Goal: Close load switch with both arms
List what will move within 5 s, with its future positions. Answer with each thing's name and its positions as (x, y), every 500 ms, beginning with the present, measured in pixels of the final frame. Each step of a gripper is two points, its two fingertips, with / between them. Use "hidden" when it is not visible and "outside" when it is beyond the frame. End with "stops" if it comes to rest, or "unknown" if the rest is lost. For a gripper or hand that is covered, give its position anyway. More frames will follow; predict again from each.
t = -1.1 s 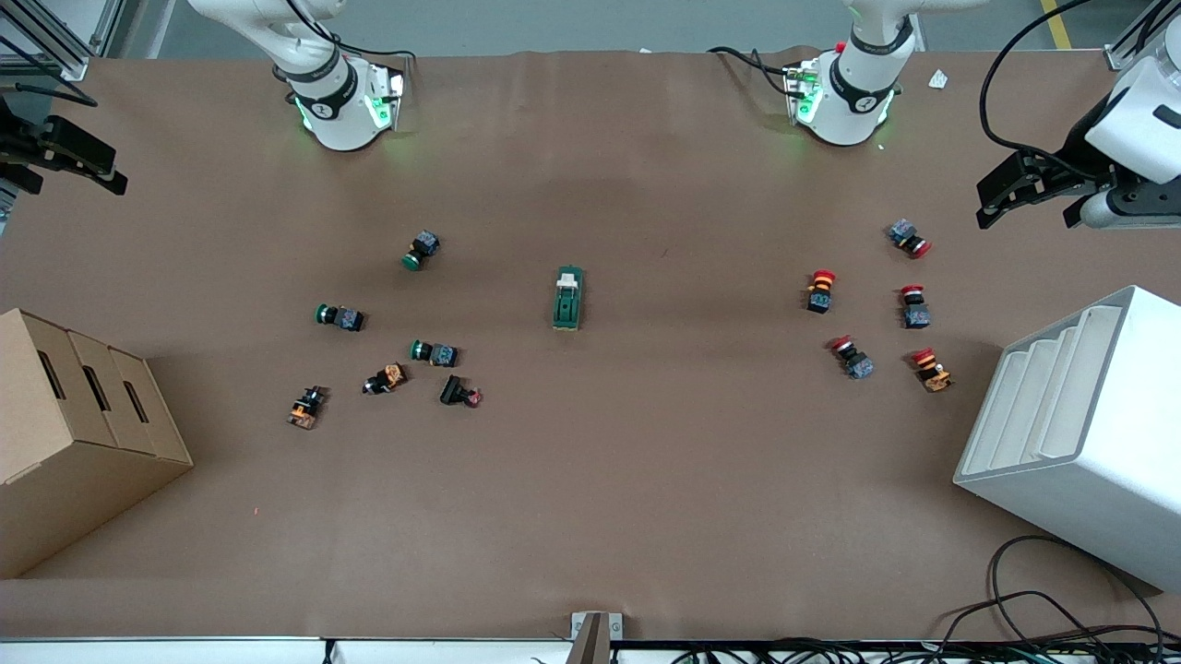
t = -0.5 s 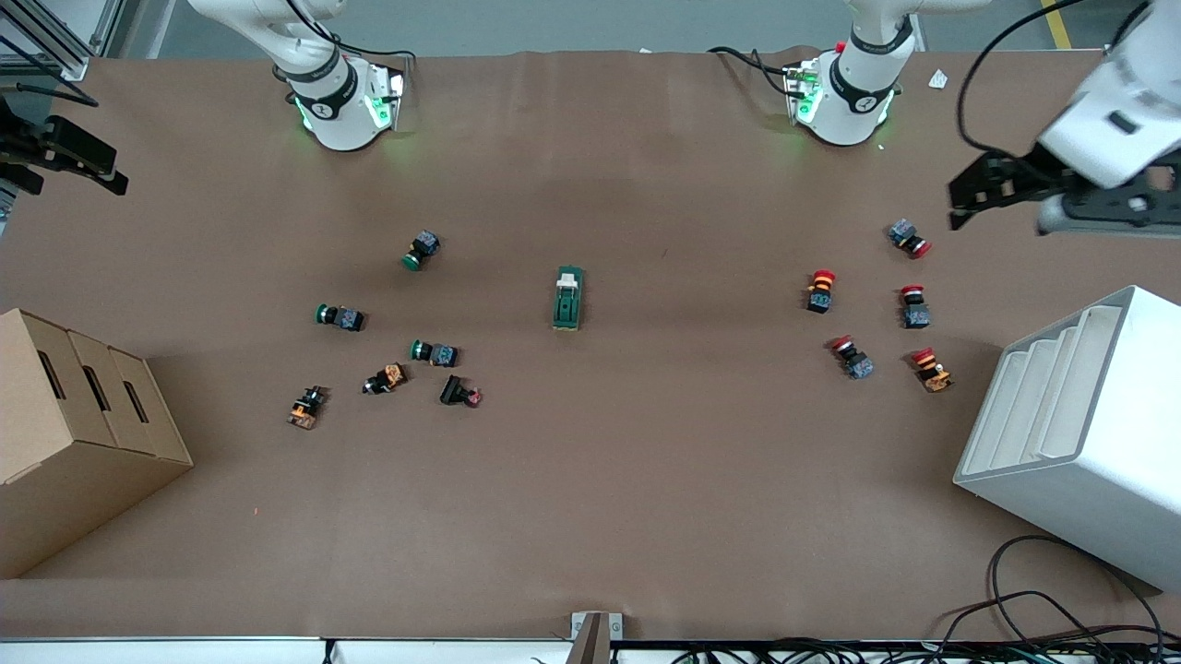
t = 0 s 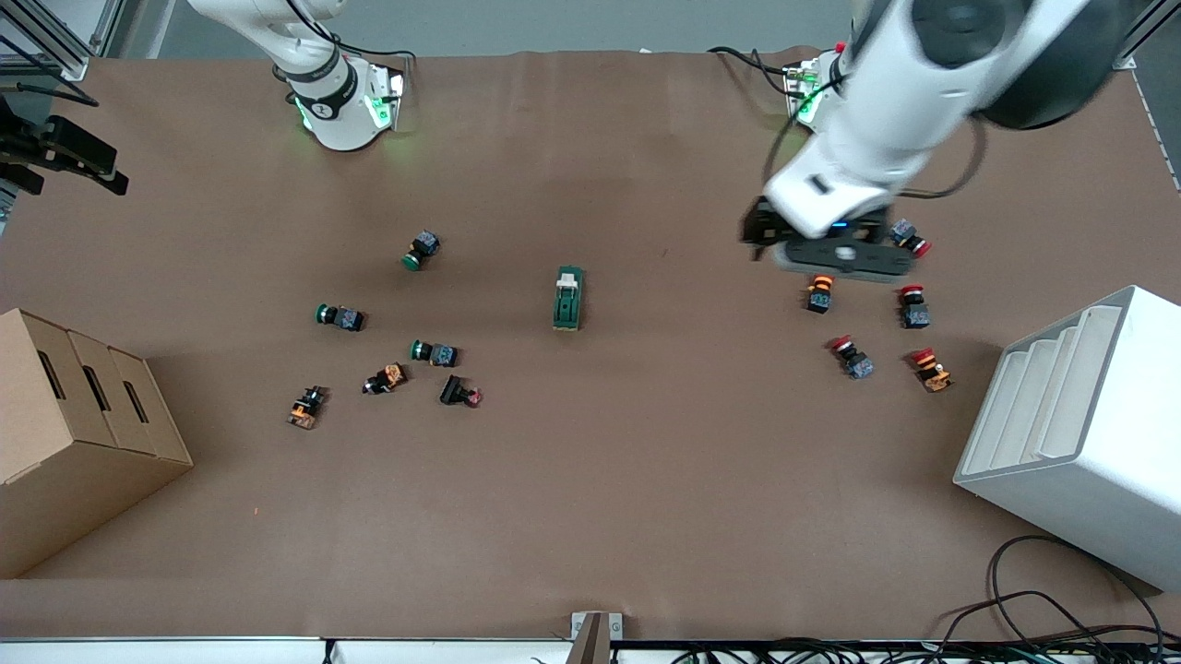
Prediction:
robot's left gripper: (760, 255)/(831, 264) (617, 254)/(679, 252) (540, 257)/(591, 250) (529, 243)/(575, 237) (546, 251)/(590, 248) (558, 263)/(602, 260) stops
robot's right gripper: (44, 188)/(123, 188) (36, 187)/(117, 188) (53, 209)/(130, 210) (123, 228)/(189, 242) (313, 248)/(363, 278) (451, 270)/(490, 302) (526, 278)/(559, 309) (551, 284)/(581, 311) (562, 275)/(592, 302) stops

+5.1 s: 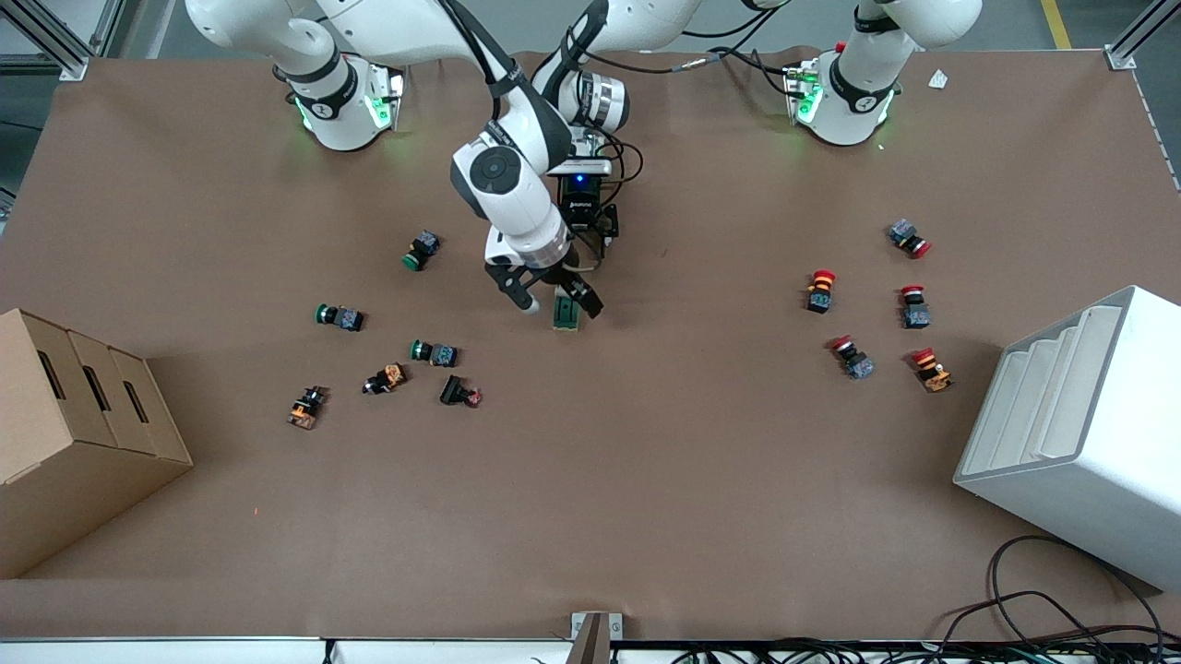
white lever of green load switch: (563, 291) (563, 314) hidden hidden (565, 321) stops
robot's left gripper: (557, 257)/(601, 258) (557, 258)/(601, 258) (559, 259)/(602, 258) (556, 258)/(600, 252) (546, 252)/(590, 239) (555, 264)/(605, 246) (639, 308)/(702, 287) (785, 378)/(853, 351) (898, 386)/(972, 364) (1005, 339)/(1084, 324) (1045, 252)/(1129, 249)
robot's right gripper: (565, 285)/(594, 313) (568, 305)/(596, 334) (567, 321)/(595, 351) (523, 340)/(556, 369) (358, 340)/(406, 359) (194, 316)/(257, 322) (90, 295)/(161, 301) (65, 288)/(138, 296) (72, 273)/(146, 279) (58, 241)/(134, 246) (46, 192)/(123, 197)

